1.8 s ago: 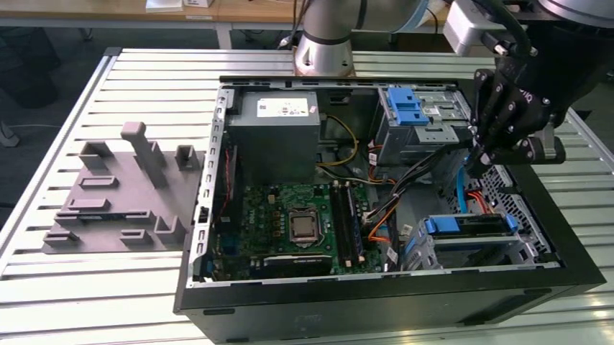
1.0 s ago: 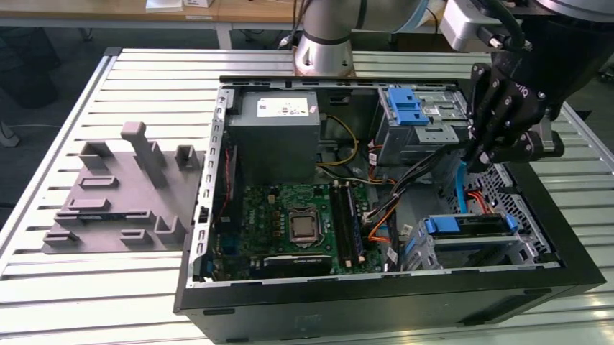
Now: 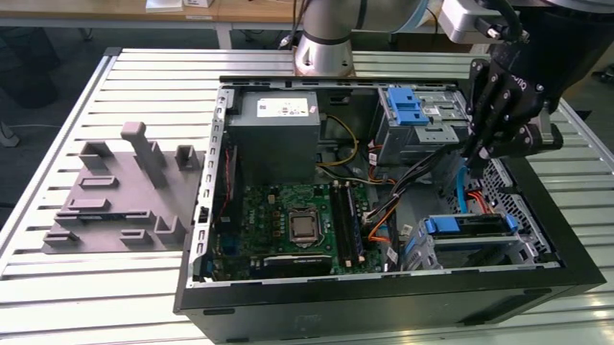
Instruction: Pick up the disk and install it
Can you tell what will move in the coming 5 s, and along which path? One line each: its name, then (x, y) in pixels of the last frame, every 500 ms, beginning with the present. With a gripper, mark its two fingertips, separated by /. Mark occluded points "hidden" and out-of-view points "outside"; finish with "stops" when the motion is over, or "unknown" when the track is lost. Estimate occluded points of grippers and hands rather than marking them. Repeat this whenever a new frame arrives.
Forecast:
black robot gripper: (465, 162)/(471, 169) (464, 162)/(470, 169) (463, 163)/(469, 170) (462, 166)/(468, 172) (463, 167)/(469, 174) (463, 168)/(469, 175) (464, 170)/(469, 177) (464, 172)/(470, 178) (464, 173)/(470, 180) (464, 176)/(470, 182) (464, 178)/(470, 185)

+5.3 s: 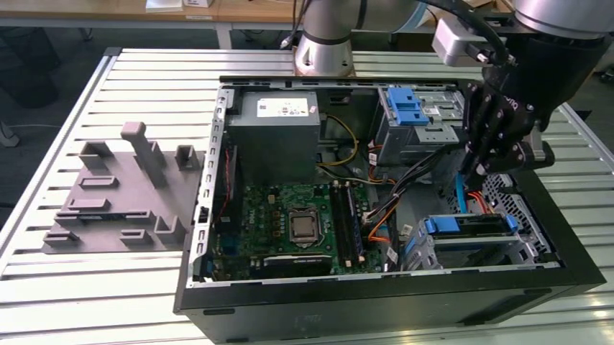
black robot gripper: (464, 180)/(470, 187) (464, 182)/(470, 189) (464, 184)/(470, 191) (464, 186)/(470, 193) (464, 188)/(470, 194) (464, 189)/(470, 196) (464, 191)/(470, 198) (464, 192)/(470, 198) (465, 194)/(471, 201) (465, 197)/(471, 204) (466, 200)/(472, 207)

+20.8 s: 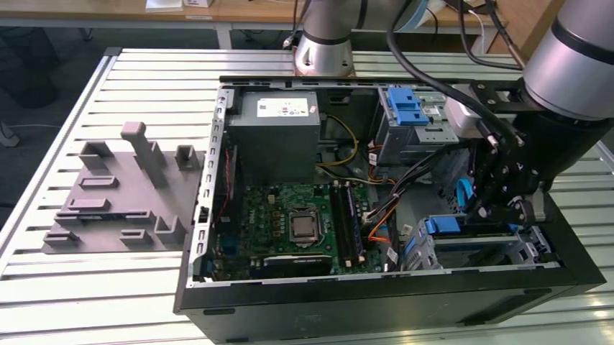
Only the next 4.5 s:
black robot gripper: (467, 219)/(472, 226) (467, 220)/(471, 227) (466, 220)/(471, 227) (466, 220)/(471, 227) (466, 219)/(471, 229) (465, 217)/(472, 231) (467, 214)/(474, 230) (468, 212)/(476, 229) (470, 210)/(478, 228) (471, 208)/(480, 227)

